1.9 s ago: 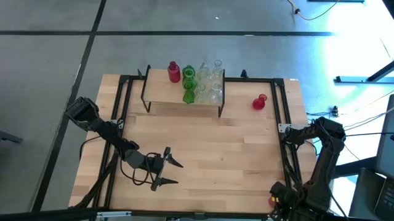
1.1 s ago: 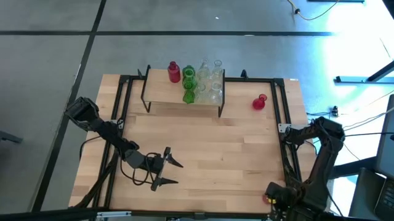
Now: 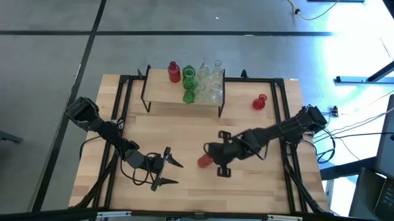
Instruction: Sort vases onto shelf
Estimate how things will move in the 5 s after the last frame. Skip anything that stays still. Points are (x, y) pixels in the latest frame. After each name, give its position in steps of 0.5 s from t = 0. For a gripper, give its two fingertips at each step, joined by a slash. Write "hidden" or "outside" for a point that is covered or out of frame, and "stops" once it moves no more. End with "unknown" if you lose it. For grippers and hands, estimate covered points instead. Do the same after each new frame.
red cylindrical bottle vase: (206, 160) (198, 154) (201, 154) (198, 156) (194, 155) stops
robot's left gripper: (183, 168)/(179, 182) (184, 167)/(179, 182) (184, 167)/(179, 182) (184, 167)/(179, 182) (184, 168)/(179, 182) (184, 168)/(179, 182) (184, 163)/(181, 177) (184, 156)/(184, 169) (192, 146)/(193, 159) (194, 144)/(196, 156) (195, 145)/(196, 156)
robot's right gripper: (215, 158)/(215, 157) (205, 151)/(205, 150) (207, 148)/(207, 148) (202, 151)/(203, 149) (197, 153)/(197, 148) (196, 156)/(197, 147) (208, 156)/(208, 147) (230, 172)/(231, 164) (228, 171)/(228, 164) stops

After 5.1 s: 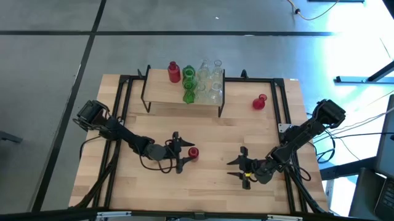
red cylindrical bottle vase: (193, 155) (193, 155) (194, 155) (192, 156) (183, 145) (172, 132) (163, 116) (158, 104) (162, 96) (167, 90) (171, 85)
robot's left gripper: (195, 145)/(197, 157) (195, 146)/(197, 156) (196, 148)/(197, 154) (195, 151)/(195, 157) (185, 140)/(186, 147) (174, 125)/(176, 132) (165, 108)/(169, 114) (157, 93)/(162, 98) (161, 86)/(166, 92) (165, 81)/(170, 86) (170, 75)/(175, 80)

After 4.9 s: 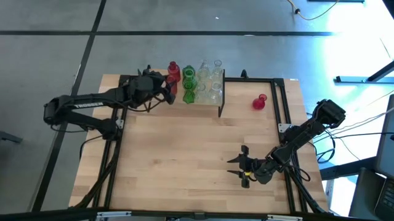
robot's left gripper: (170, 76)/(175, 80) (171, 74)/(176, 79) (172, 75)/(176, 80) (170, 74)/(178, 81) (168, 71)/(176, 79) (159, 68)/(168, 76) (165, 110)/(167, 122) (161, 97)/(168, 104) (165, 89)/(172, 94) (165, 84)/(173, 90) (171, 97)/(177, 104)
robot's right gripper: (227, 170)/(227, 163) (227, 170)/(227, 163) (227, 170)/(227, 163) (227, 170)/(227, 163) (227, 170)/(227, 163) (227, 172)/(228, 164) (228, 167)/(229, 160) (228, 154)/(230, 146) (228, 153)/(229, 146) (228, 154)/(229, 146) (233, 147)/(236, 140)

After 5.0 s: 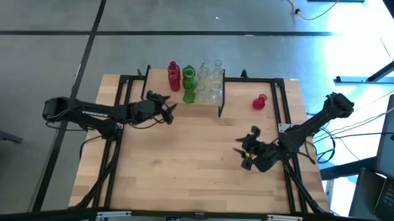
red round bulb vase: (259, 103) (259, 103) hidden hidden hidden (254, 112) (232, 135) hidden hidden hidden (199, 160)
robot's left gripper: (171, 96)/(177, 103) (178, 131)/(179, 140) (176, 144)/(178, 154) (178, 144)/(179, 154) (178, 144)/(179, 154) (178, 145)/(179, 154) (178, 150)/(178, 160) (172, 157)/(172, 168) (172, 157)/(172, 167) (172, 156)/(173, 167) (175, 154)/(176, 164)
robot's right gripper: (232, 149)/(234, 142) (252, 119)/(258, 114) (259, 105)/(265, 101) (259, 101)/(264, 98) (256, 105)/(260, 101) (257, 108)/(258, 107) (238, 134)/(238, 134) (210, 153)/(209, 153) (202, 159)/(202, 158) (200, 162)/(199, 157) (210, 164)/(208, 156)

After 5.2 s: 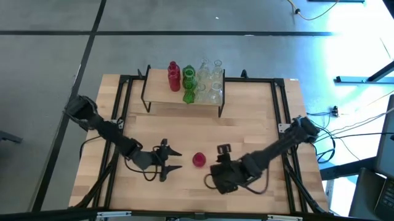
red round bulb vase: (199, 160) (199, 160) (199, 160) (193, 155) (180, 128) (174, 102) (175, 99) (175, 95) stops
robot's left gripper: (181, 156)/(182, 167) (193, 154)/(193, 164) (202, 153)/(204, 162) (200, 157)/(201, 163) (180, 121)/(183, 127) (175, 91)/(180, 95) (174, 84)/(179, 88) (174, 85)/(179, 88) (173, 84)/(181, 89) (170, 83)/(177, 91) (176, 134)/(176, 139)
robot's right gripper: (217, 169)/(216, 161) (228, 174)/(228, 167) (227, 175)/(228, 167) (227, 174)/(228, 167) (227, 173)/(227, 166) (227, 173)/(227, 166) (226, 174)/(227, 166) (226, 175)/(226, 167) (225, 175)/(226, 167) (224, 177)/(225, 169) (224, 173)/(224, 169)

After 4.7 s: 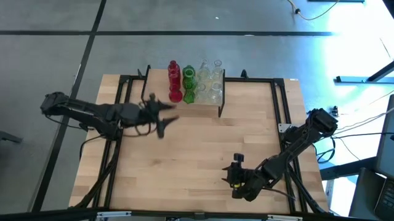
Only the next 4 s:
robot's left gripper: (176, 102)/(179, 112) (174, 139)/(174, 141) (174, 139)/(174, 140) (174, 138)/(174, 138) (160, 129)/(160, 129) (154, 122)/(154, 122) stops
robot's right gripper: (222, 178)/(223, 171) (225, 170)/(225, 170) (223, 156)/(223, 156) (240, 143)/(240, 142) (245, 135)/(245, 135) (246, 131)/(246, 131) stops

